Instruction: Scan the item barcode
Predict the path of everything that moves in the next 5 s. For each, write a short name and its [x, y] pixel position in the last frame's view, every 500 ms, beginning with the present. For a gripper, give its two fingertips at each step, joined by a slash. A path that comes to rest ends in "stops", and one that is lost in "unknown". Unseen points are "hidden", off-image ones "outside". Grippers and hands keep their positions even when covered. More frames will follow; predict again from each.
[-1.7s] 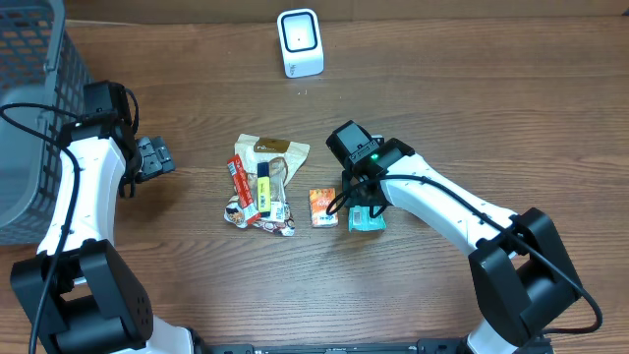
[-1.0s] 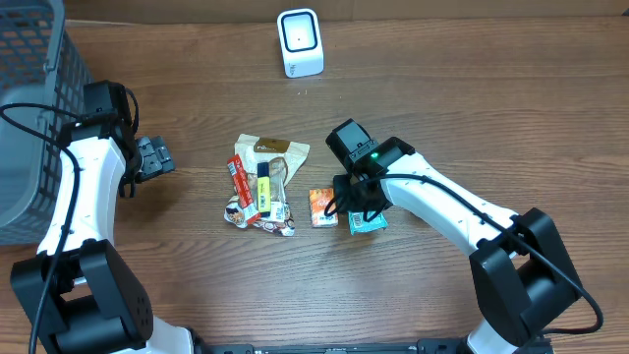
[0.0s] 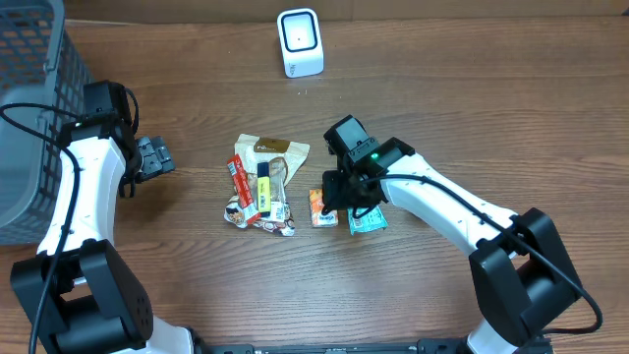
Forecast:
small orange packet: [323, 207] [324, 209] [323, 208] [322, 205] [331, 189] [348, 171] [357, 169] [358, 165] [355, 125] [343, 34] hidden
robot's right gripper: [326, 202]/[342, 200] [330, 213]/[340, 213] [327, 210]/[337, 210] [325, 213]/[328, 213] [337, 188]/[337, 188] [360, 178]/[360, 178] [369, 175]/[369, 175] [363, 166]/[363, 166] [376, 156]/[376, 156] [370, 40]/[370, 40] [323, 3]/[323, 3]

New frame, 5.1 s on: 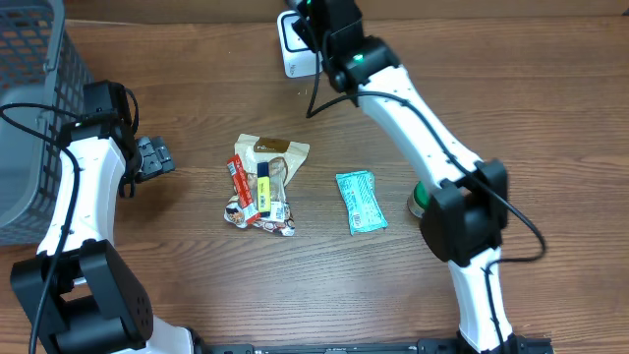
small orange packet: hidden hidden hidden hidden [479, 88] [512, 153] hidden hidden hidden [527, 166] [527, 166]
teal wipes pack: [362, 202] [362, 202] [362, 202] [362, 202] [362, 202] [362, 202] [362, 202] [359, 202] [355, 202] [351, 203] [346, 205]
robot's right gripper: [317, 2]/[317, 2] [308, 24]/[308, 24] [315, 21]/[315, 21] outside [485, 94]/[487, 94] [496, 140]/[512, 142] [421, 127]/[438, 129] [365, 163]/[384, 160] [390, 198]/[393, 198] [366, 219]/[373, 220] [354, 229]/[363, 230]

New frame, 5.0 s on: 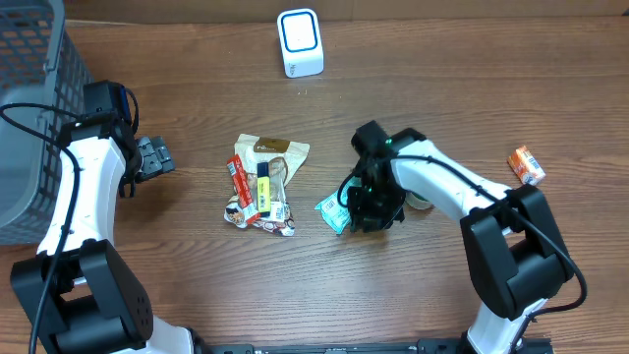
teal wipes pack: [346, 205] [348, 205] [348, 205] [346, 203] [342, 207] [340, 206] [338, 197] [333, 186] hidden hidden hidden
robot's right gripper: [354, 229]/[363, 230] [356, 192]/[380, 188] [361, 185]/[385, 180] [363, 194]/[382, 190] [357, 200]/[375, 197] [353, 198]/[375, 196] [356, 207]/[360, 207] [352, 184]/[354, 184] [353, 180]/[354, 180] [390, 25]/[392, 24] outside

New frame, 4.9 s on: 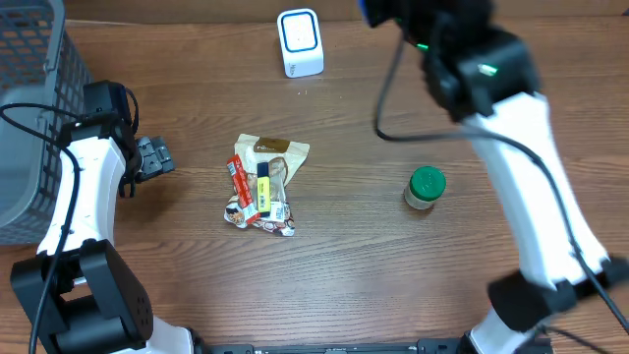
small orange packet: hidden hidden [527, 166] [527, 166] [527, 166] [527, 166] hidden [529, 167] [543, 171] [553, 171] [553, 171]
teal wipes pack: hidden hidden [306, 8] [305, 13] [304, 19] [306, 18] hidden [491, 120] [487, 156] stops
robot's right gripper: outside outside outside [319, 23]/[319, 22] [312, 29]/[313, 28] [318, 23]/[319, 22] [452, 48]/[453, 48] [514, 123]/[516, 125] [496, 138]/[525, 154] [455, 141]/[487, 150] [417, 177]/[455, 176]

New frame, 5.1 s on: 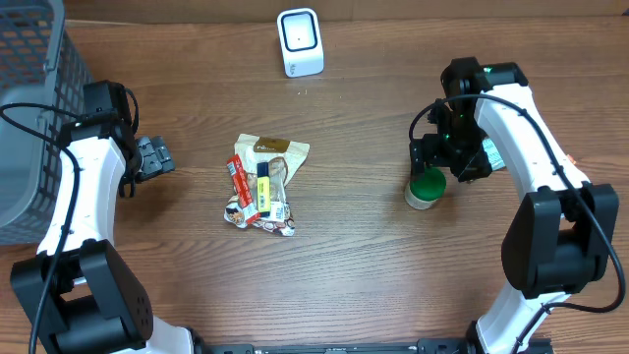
jar with green lid: [425, 188] [425, 188] [415, 187] [409, 185] [408, 182] [410, 179] [412, 179] [412, 179] [411, 179] [410, 182] [410, 185]
robot's right gripper: [414, 180]/[457, 179] [411, 186]/[450, 188] [405, 180]/[438, 192] [390, 179]/[422, 191] [393, 174]/[426, 176] [395, 170]/[433, 168] [395, 160]/[442, 157] [397, 159]/[439, 156] [394, 173]/[433, 170] [395, 177]/[432, 173] [398, 179]/[429, 176]

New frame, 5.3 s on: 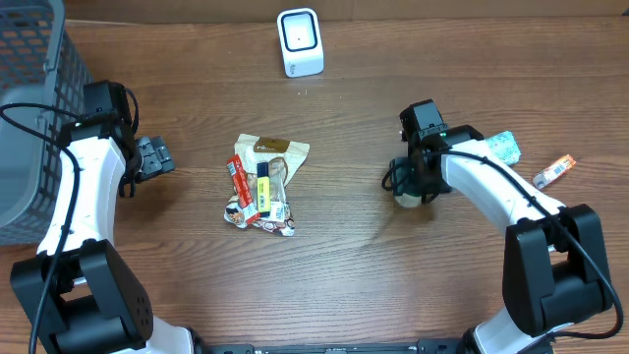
jar with green lid: [410, 187] [384, 193] [365, 191] [359, 172] [371, 127] [372, 72] [335, 24] [310, 7] [305, 8] [304, 11] [371, 34]
robot's right gripper: [398, 187]/[427, 185] [363, 179]/[389, 189] [349, 182]/[368, 209] [351, 159]/[369, 186] [372, 130]/[397, 144] [372, 56]/[402, 62] [318, 21]/[345, 24] [297, 5]/[320, 5] outside [295, 7]/[316, 11] outside

